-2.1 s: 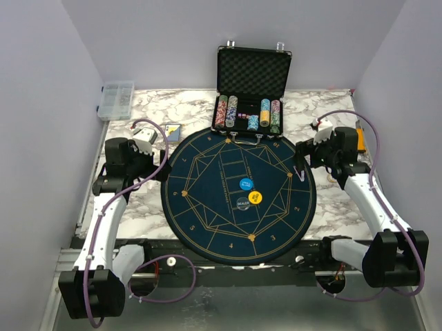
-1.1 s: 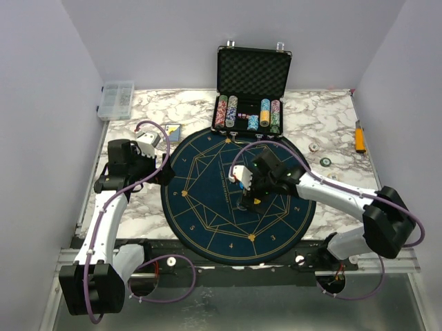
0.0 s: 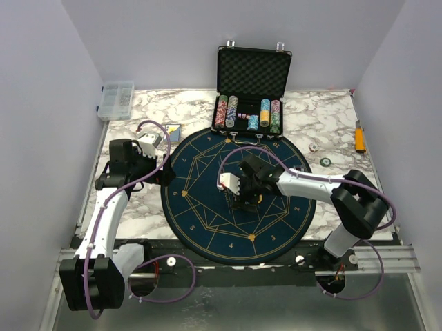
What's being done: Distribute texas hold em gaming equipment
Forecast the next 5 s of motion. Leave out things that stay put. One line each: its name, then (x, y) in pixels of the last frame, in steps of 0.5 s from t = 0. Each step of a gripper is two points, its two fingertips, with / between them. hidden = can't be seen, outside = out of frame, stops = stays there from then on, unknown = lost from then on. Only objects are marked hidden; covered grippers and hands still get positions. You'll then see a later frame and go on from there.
clear dealer button: (243, 203) hidden hidden hidden hidden (282, 203) stops
blue small blind button: hidden hidden hidden (246, 184) (246, 184) (246, 184) (246, 184) (246, 184) hidden hidden (204, 213)
left gripper: (172, 183)/(168, 157) (172, 183)/(168, 157) (172, 183)/(168, 156) (172, 182)/(168, 156) (173, 182)/(168, 156) (173, 182)/(169, 156) (174, 182)/(170, 156) (174, 182)/(170, 156) (173, 180)/(169, 155) (168, 177)/(163, 152) (157, 172)/(149, 146)
right gripper: (234, 205)/(251, 209) (236, 202)/(252, 205) (246, 200)/(260, 204) (267, 201)/(278, 206) (275, 201)/(286, 209) (265, 198)/(279, 208) (248, 187)/(264, 199) (239, 182)/(254, 194) (234, 184)/(247, 193) (223, 194)/(235, 200) (198, 212)/(212, 216)

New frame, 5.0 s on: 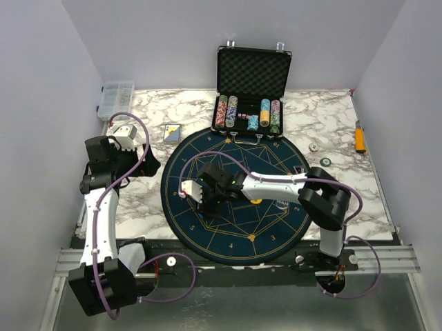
yellow big blind button: (256, 197) hidden hidden (256, 197) (256, 197) (256, 197) hidden (222, 174) (199, 165) stops
right gripper: (198, 212)/(211, 217) (201, 214)/(217, 220) (221, 199)/(237, 210) (238, 188)/(255, 203) (243, 191)/(260, 205) (246, 192)/(261, 202) (244, 188)/(257, 197) (216, 171)/(228, 180) (194, 162)/(204, 172) (193, 159)/(204, 170) (205, 153)/(215, 164)

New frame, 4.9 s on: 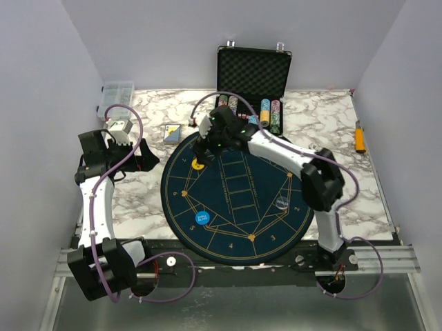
left gripper: (156, 167)/(144, 141) (158, 165)/(149, 138) (160, 163)/(154, 136) (161, 161)/(157, 134) (161, 162)/(158, 134) (162, 162)/(158, 135) stops
right gripper: (195, 151)/(207, 165) (243, 160)/(249, 162) (291, 170)/(292, 160) (330, 178)/(327, 159) (332, 179)/(328, 163) (334, 177)/(331, 168) (334, 175)/(332, 166) (334, 174)/(332, 164) (323, 160)/(321, 150) (293, 173)/(289, 164) (295, 195)/(288, 186)

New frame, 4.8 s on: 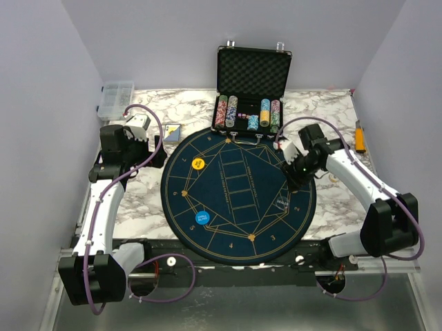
right gripper: (293, 190)/(287, 181) (297, 201)/(290, 192) (300, 208)/(290, 198) (315, 190)/(305, 172) (331, 178)/(327, 158) (331, 180)/(327, 162) (332, 180)/(329, 167) (333, 180)/(331, 170) (312, 182)/(308, 173) (276, 184)/(268, 176) (247, 185)/(235, 178)

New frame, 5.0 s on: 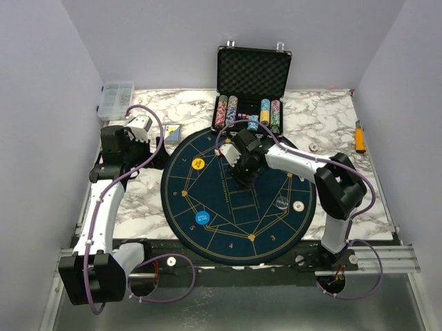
left gripper: (166, 165)/(161, 139) (166, 165)/(161, 139) (165, 165)/(159, 138) (161, 163)/(152, 137) (156, 160)/(145, 135) (149, 158)/(136, 133) (144, 157)/(129, 132) stops
right gripper: (247, 185)/(235, 178) (247, 186)/(235, 178) (245, 188)/(233, 180) (237, 195)/(224, 188) (228, 201)/(215, 196) (211, 208)/(198, 204) (193, 216)/(179, 211) (190, 222)/(174, 215) (215, 202)/(200, 190) (240, 189)/(225, 176) (246, 190)/(233, 179)

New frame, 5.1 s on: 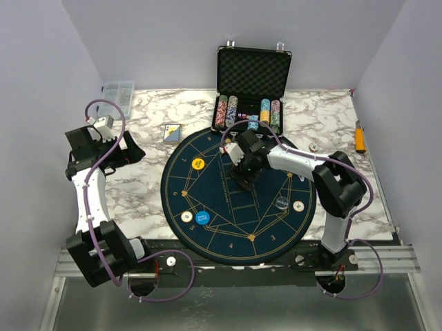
white and yellow poker chip: (242, 185) hidden hidden hidden hidden hidden hidden (182, 172) stops
left gripper: (144, 157)/(128, 132) (144, 157)/(128, 132) (144, 157)/(128, 132) (144, 157)/(128, 132) (145, 157)/(129, 132) (147, 158)/(132, 133) (157, 165)/(148, 139) (167, 172)/(163, 145) stops
right gripper: (247, 190)/(234, 179) (247, 188)/(235, 179) (228, 179)/(217, 171) (209, 170)/(199, 162) (196, 173)/(185, 164) (197, 173)/(186, 163) (251, 158)/(246, 142) (306, 143)/(305, 122) (320, 163)/(321, 144) (324, 166)/(324, 152) (324, 165)/(324, 156)

